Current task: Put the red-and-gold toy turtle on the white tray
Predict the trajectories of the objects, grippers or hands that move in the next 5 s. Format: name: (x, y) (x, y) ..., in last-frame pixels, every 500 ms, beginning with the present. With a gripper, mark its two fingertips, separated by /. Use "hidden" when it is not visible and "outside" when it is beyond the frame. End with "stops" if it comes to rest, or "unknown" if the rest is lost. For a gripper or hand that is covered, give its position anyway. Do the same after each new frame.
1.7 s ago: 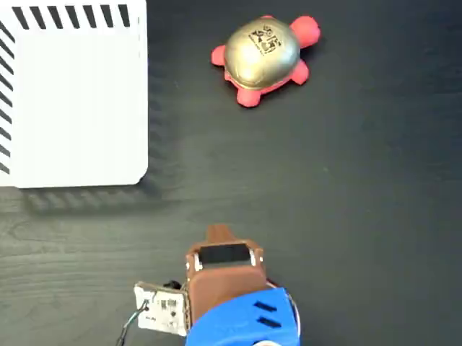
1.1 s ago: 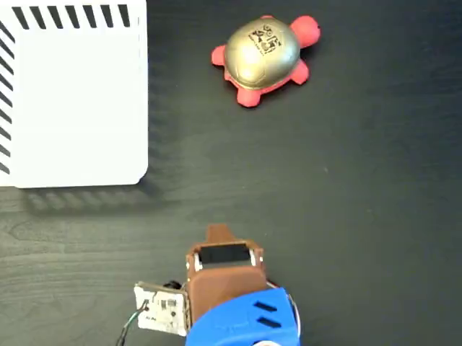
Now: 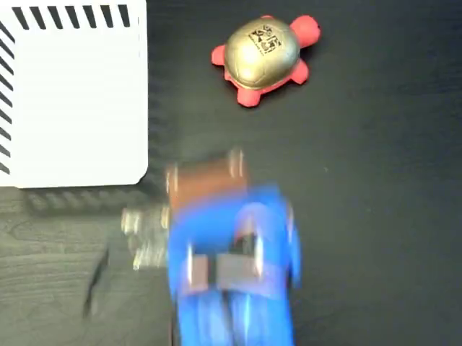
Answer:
brown robot gripper: (206, 175)/(210, 183) (217, 116)/(231, 140) (229, 58)/(253, 96) (240, 10)/(273, 63) (248, 6)/(291, 71) (254, 7)/(293, 80) (252, 9)/(290, 83) (247, 12)/(285, 86) (242, 14)/(279, 88) (243, 22)/(277, 87) (244, 30)/(276, 85)

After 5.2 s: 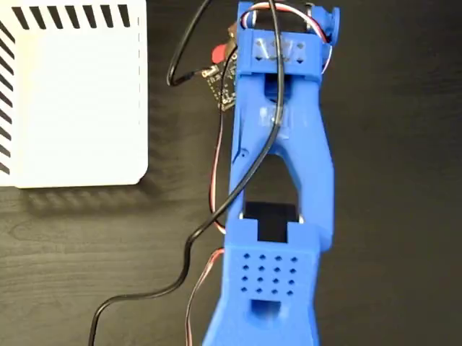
red-and-gold toy turtle: (265, 59) hidden hidden (60, 73) (66, 77) (68, 77) stops
brown robot gripper: (245, 32)/(275, 84) outside outside (44, 46)/(68, 103) (49, 49)/(74, 104) (43, 41)/(70, 97) (32, 27)/(64, 87) (28, 14)/(63, 76) (121, 14)/(137, 51) (182, 121)/(189, 138) (210, 209)/(215, 215)

